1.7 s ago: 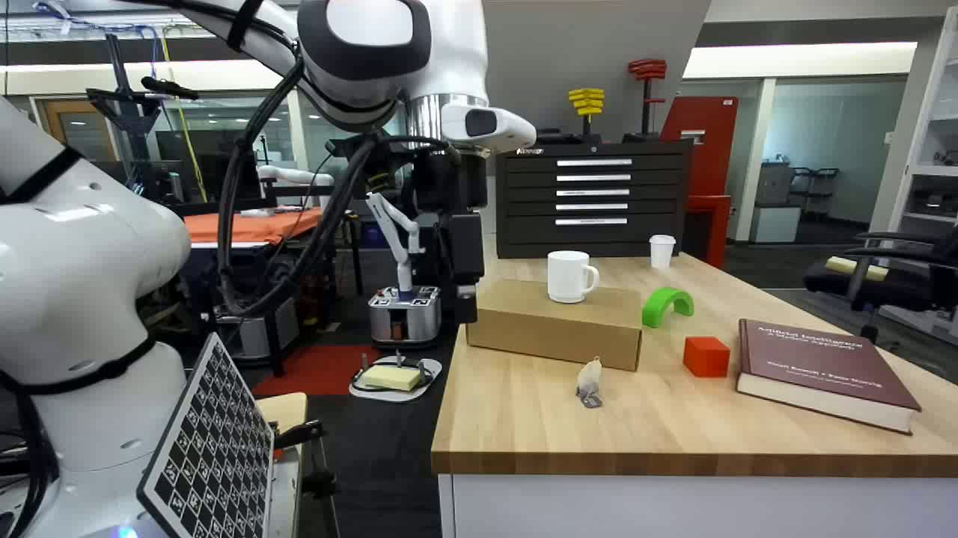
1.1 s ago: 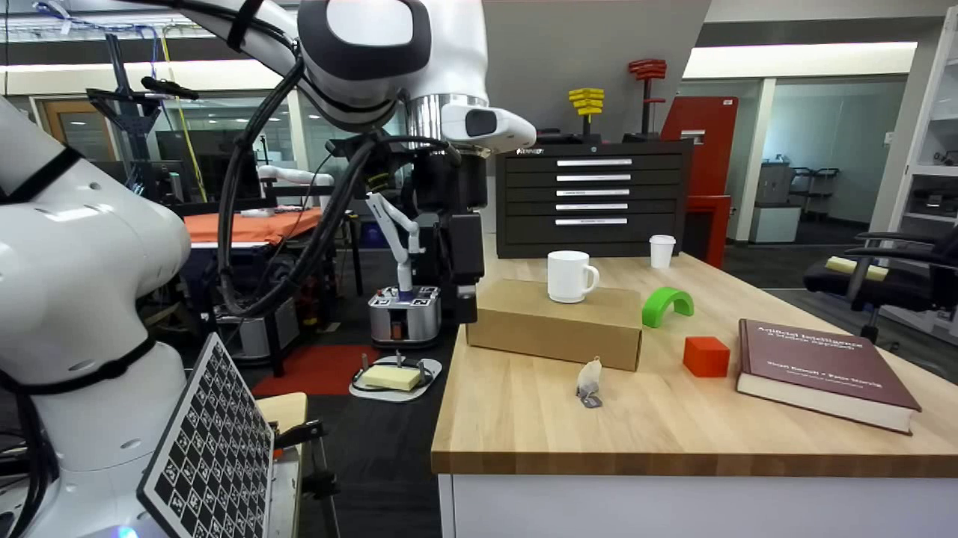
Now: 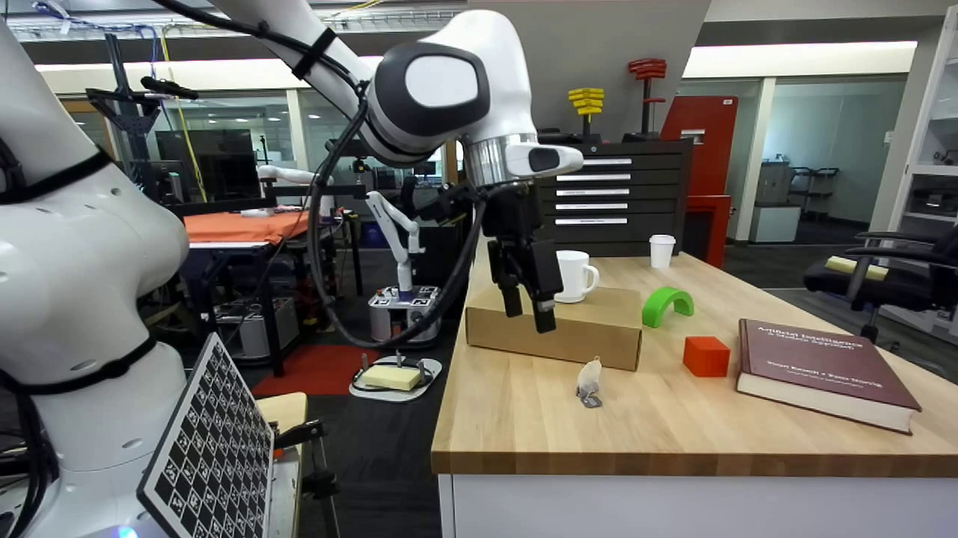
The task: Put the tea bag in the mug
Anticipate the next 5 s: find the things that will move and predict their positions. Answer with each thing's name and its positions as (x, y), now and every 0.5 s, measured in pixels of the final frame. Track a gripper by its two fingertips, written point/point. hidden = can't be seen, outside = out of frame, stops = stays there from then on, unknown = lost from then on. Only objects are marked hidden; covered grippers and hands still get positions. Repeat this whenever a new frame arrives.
white tea bag with tag: (588, 381) (588, 381) (588, 381) (588, 381) (588, 381) (588, 381) (588, 381) (588, 381) (588, 381) (593, 380) (610, 376)
gripper: (545, 329)/(516, 316) (574, 344)/(539, 330) (604, 347)/(565, 331) (598, 372)/(559, 351) (592, 380)/(551, 360) (611, 367)/(569, 349) (608, 383)/(564, 363) (607, 390)/(563, 370) (610, 384)/(579, 370) (603, 382)/(594, 379) (610, 372)/(609, 372)

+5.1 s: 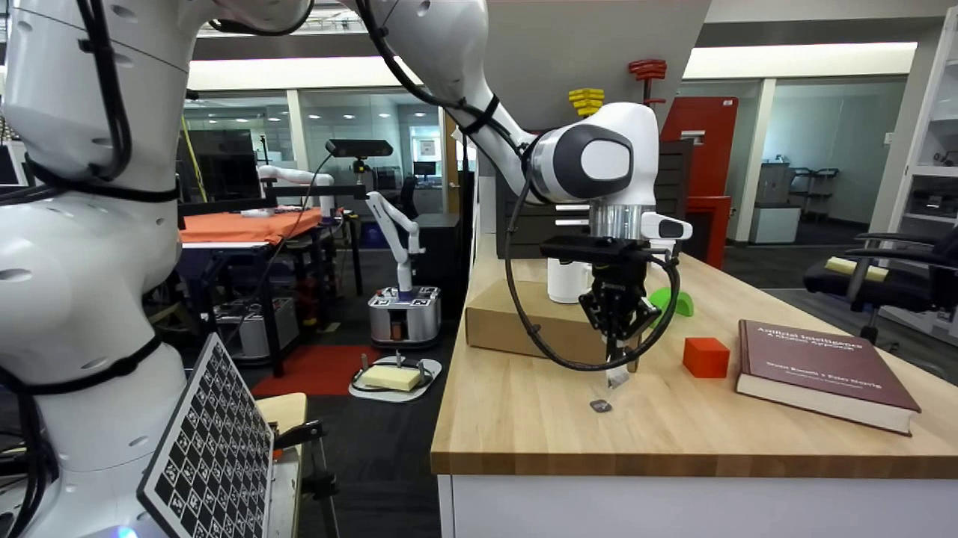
white tea bag with tag: (615, 375) (624, 343) (605, 323) (582, 293) (580, 284) (575, 271) (571, 263) (568, 255) (566, 254) (571, 276) (575, 291)
gripper: (615, 362)/(615, 362) (623, 326)/(622, 326) (605, 310)/(604, 310) (579, 282)/(579, 282) (580, 270)/(579, 270) (573, 259)/(573, 259) (578, 245)/(578, 245) (578, 233)/(577, 233) (561, 243)/(559, 243) (561, 252)/(551, 252) (578, 247)/(548, 247)

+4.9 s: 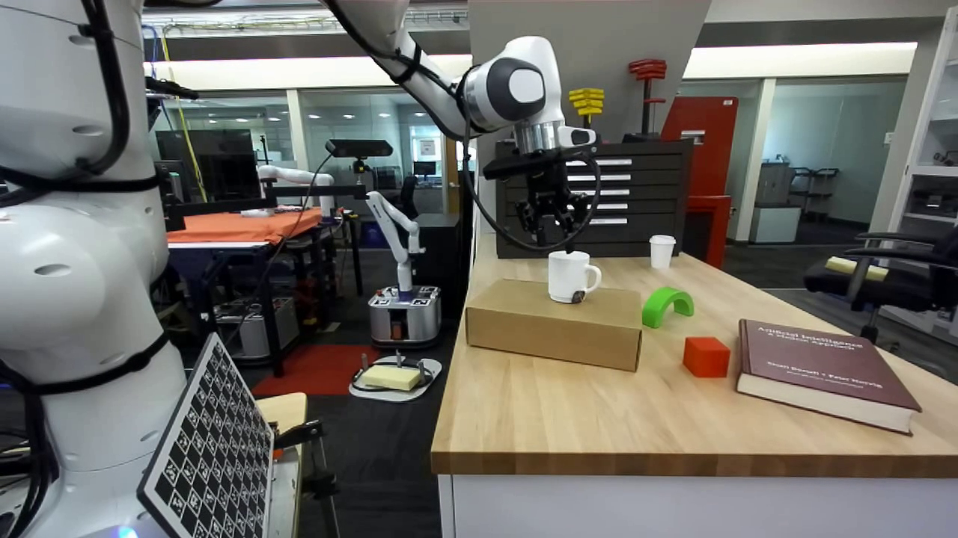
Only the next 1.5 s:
gripper: (571, 252)/(546, 252) (595, 221)/(554, 222) stops

